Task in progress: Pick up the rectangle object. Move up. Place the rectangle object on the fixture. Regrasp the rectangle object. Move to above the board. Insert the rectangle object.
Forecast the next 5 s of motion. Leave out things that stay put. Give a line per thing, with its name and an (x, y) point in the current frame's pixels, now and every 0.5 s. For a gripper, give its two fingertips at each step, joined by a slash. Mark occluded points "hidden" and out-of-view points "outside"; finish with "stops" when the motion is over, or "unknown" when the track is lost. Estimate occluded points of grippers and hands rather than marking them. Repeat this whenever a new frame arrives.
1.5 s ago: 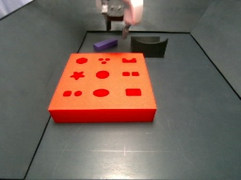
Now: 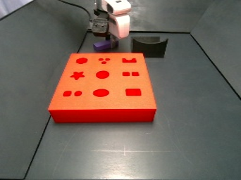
purple rectangular block: (106, 45) (107, 45) (107, 42) (107, 32) (106, 19) (104, 3) (112, 9) (126, 18) (139, 11) (153, 1) (150, 0)
gripper: (114, 47)/(109, 44) (114, 47)/(109, 43) (115, 46)/(110, 43) (115, 34)/(110, 31) (115, 22)/(110, 19) (115, 4)/(109, 2) (123, 12)/(115, 10) (136, 20)/(125, 19) (147, 23)/(135, 23) (157, 4)/(146, 4) (156, 2)/(145, 2)

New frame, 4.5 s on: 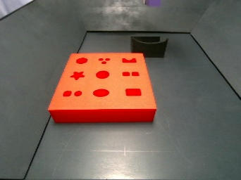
purple rectangular block: (153, 1) (150, 0) (150, 6) (150, 23) (149, 36) (149, 41) stops
gripper: (157, 4)/(146, 4) (156, 2)/(145, 2) (155, 10)/(145, 10) (153, 30)/(143, 30) (153, 44)/(144, 44) (159, 44)/(139, 44) (163, 31)/(141, 32) (166, 17)/(142, 16) outside (172, 2)/outside (171, 1)/outside

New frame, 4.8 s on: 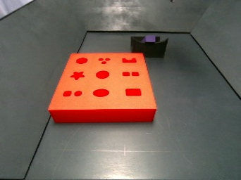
purple rectangular block: (149, 42) (149, 42) (149, 42) (149, 42) (149, 42) (149, 42) (149, 42) (149, 38) (152, 25) (154, 7) hidden
gripper: (171, 2)/outside (170, 0)/outside outside outside (166, 2)/(140, 0) (162, 20)/(138, 20) (159, 35)/(137, 35) (153, 40)/(144, 40) (158, 22)/(147, 23) outside/(152, 1) outside

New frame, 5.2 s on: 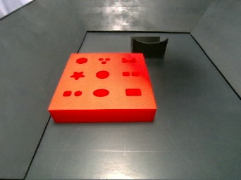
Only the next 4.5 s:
purple rectangular block: hidden hidden hidden hidden (122, 8) (122, 36) (126, 59) (134, 67) (139, 70) (135, 73)
gripper: outside outside outside outside outside (134, 33)/(115, 32) (134, 57)/(117, 57) (145, 63)/(127, 63) (148, 65)/(130, 65) (145, 68)/(128, 67)

